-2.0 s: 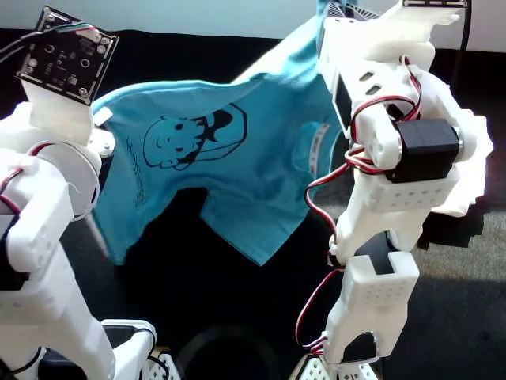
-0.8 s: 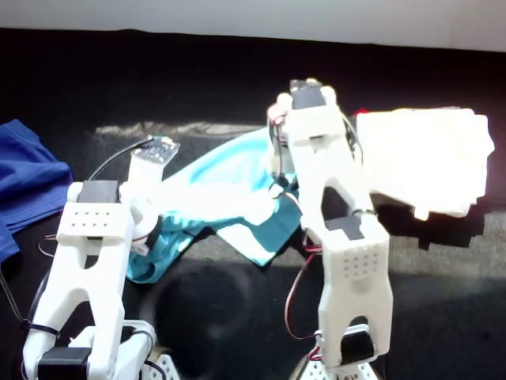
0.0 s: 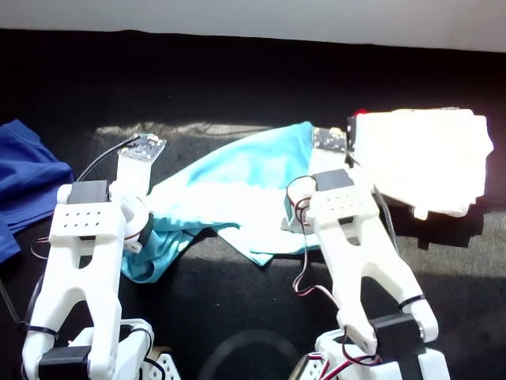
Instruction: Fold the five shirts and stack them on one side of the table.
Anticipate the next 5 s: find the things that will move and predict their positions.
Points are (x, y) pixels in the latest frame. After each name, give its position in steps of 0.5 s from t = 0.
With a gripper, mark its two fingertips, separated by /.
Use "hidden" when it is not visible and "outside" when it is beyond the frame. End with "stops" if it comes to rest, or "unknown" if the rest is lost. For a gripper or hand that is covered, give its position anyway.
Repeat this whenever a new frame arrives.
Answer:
turquoise printed T-shirt: (233, 199) (233, 199) (233, 199) (233, 199) (232, 198) (231, 191) (233, 163) (263, 146) (276, 156) (269, 182) (268, 207)
left gripper: (143, 222)/(148, 225) (143, 222)/(148, 225) (143, 222)/(148, 225) (143, 222)/(148, 225) (140, 213)/(145, 216) (135, 194)/(139, 197) (113, 140)/(119, 143) (78, 133)/(85, 137) (72, 139)/(80, 143) (48, 141)/(56, 147) (10, 152)/(19, 159)
right gripper: (296, 226)/(327, 221) (305, 227)/(334, 222) (304, 230)/(320, 228) (303, 229)/(310, 227) (320, 206)/(327, 205) (341, 164)/(349, 164) (371, 59)/(382, 60) (406, 23)/(428, 26) (417, 39)/(447, 41) (426, 77)/(461, 80) (446, 103)/(484, 109)

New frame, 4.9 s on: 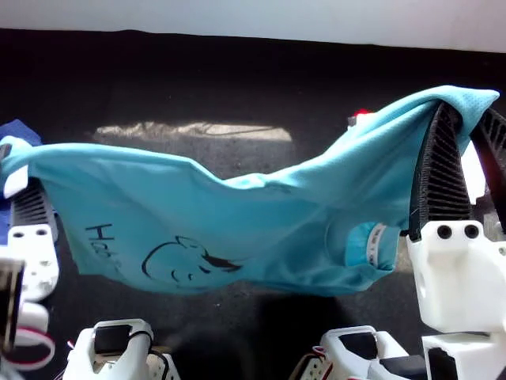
turquoise printed T-shirt: (265, 206) (280, 209) (290, 212) (271, 227) (240, 186) (240, 194) (239, 195) (239, 190) stops
left gripper: (8, 146)/(17, 154) (18, 174)/(27, 180) (26, 199)/(34, 206) (39, 180)/(47, 185) (95, 114)/(101, 117) (113, 124)/(118, 126) (115, 122)/(120, 124) (112, 107)/(116, 110) (115, 106)/(120, 108) (121, 119)/(125, 121) (111, 111)/(116, 114)
right gripper: (446, 103)/(484, 109) (449, 105)/(489, 112) (459, 123)/(498, 134) (427, 110)/(463, 120) (316, 55)/(332, 54) (293, 89)/(301, 87) (294, 97)/(302, 95) (301, 88)/(309, 86) (301, 82)/(309, 80) (304, 82)/(312, 80) (319, 85)/(327, 85)

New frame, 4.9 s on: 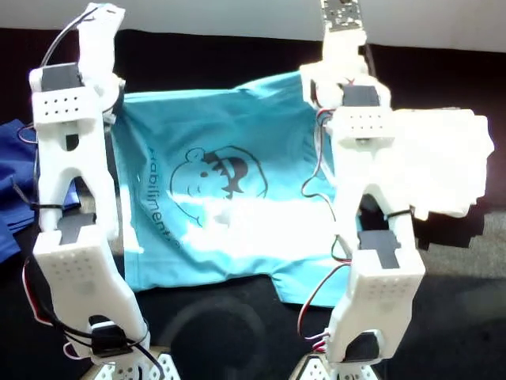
turquoise printed T-shirt: (240, 186) (245, 203) (250, 218) (253, 225) (257, 232) (256, 232) (256, 231) (252, 231) (249, 230) stops
left gripper: (110, 104)/(115, 106) (116, 142)/(120, 145) (122, 181)/(127, 184) (129, 221)/(135, 225) (137, 260)/(143, 265) (134, 241)/(145, 247) (131, 222)/(147, 229) (128, 205)/(145, 210) (113, 199)/(128, 203) (106, 183)/(120, 187) (117, 188)/(131, 192)
right gripper: (315, 79)/(323, 78) (332, 110)/(340, 110) (345, 147)/(353, 147) (343, 210)/(352, 211) (342, 273)/(352, 275) (328, 245)/(341, 244) (314, 216)/(331, 214) (304, 202)/(322, 198) (313, 185)/(330, 182) (315, 175)/(332, 173) (308, 172)/(325, 169)

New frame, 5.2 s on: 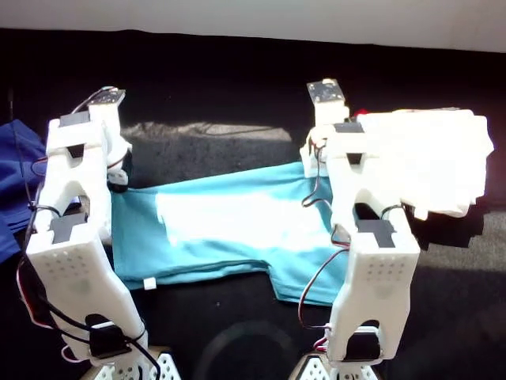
left gripper: (111, 188)/(126, 192) (96, 169)/(110, 172) (103, 171)/(117, 175) (113, 200)/(128, 205) (125, 244)/(141, 249) (129, 250)/(145, 255) stops
right gripper: (312, 176)/(329, 173) (319, 152)/(336, 150) (325, 138)/(342, 137) (326, 135)/(343, 134) (320, 172)/(337, 171) (314, 254)/(331, 249) (316, 283)/(333, 272) (302, 296)/(322, 280) (294, 305)/(314, 285) (296, 307)/(314, 288) (298, 303)/(313, 290)

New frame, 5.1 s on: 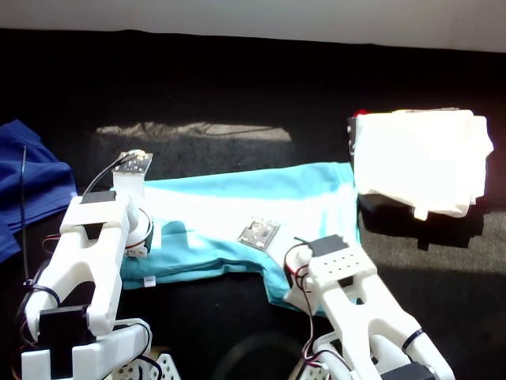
turquoise printed T-shirt: (247, 230) (247, 230) (247, 230) (247, 231) (246, 231) (244, 227) (238, 221) (234, 219) stops
right gripper: (298, 302)/(312, 290) (304, 287)/(325, 272) (290, 311)/(312, 289) (292, 309)/(304, 296) (296, 301)/(302, 294) (300, 272)/(306, 266) (304, 236)/(310, 231) (301, 217)/(309, 211) (307, 204)/(321, 195) (310, 210)/(325, 200) (314, 215)/(327, 206)

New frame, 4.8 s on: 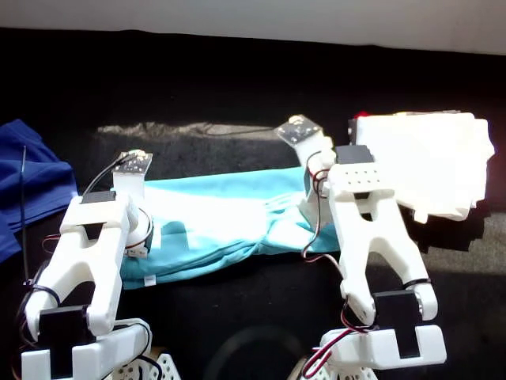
turquoise printed T-shirt: (234, 219) (234, 219) (234, 219) (234, 219) (234, 219) (234, 219) (234, 219) (230, 219) (203, 222) (180, 225) (207, 221)
left gripper: (129, 249)/(145, 254) (129, 249)/(145, 254) (128, 250)/(144, 255) (124, 250)/(140, 255) (114, 249)/(134, 251) (103, 241)/(138, 241) (107, 240)/(140, 242) (110, 239)/(132, 241) (88, 236)/(95, 237) (80, 223)/(86, 225) (165, 204)/(170, 207)
right gripper: (309, 221)/(324, 211) (320, 205)/(332, 198) (327, 214)/(340, 207) (339, 221)/(352, 215) (355, 223)/(369, 220) (363, 224)/(377, 222) (361, 227)/(375, 225) (359, 230)/(374, 228) (361, 242)/(375, 241) (366, 267)/(378, 268) (369, 279)/(380, 281)

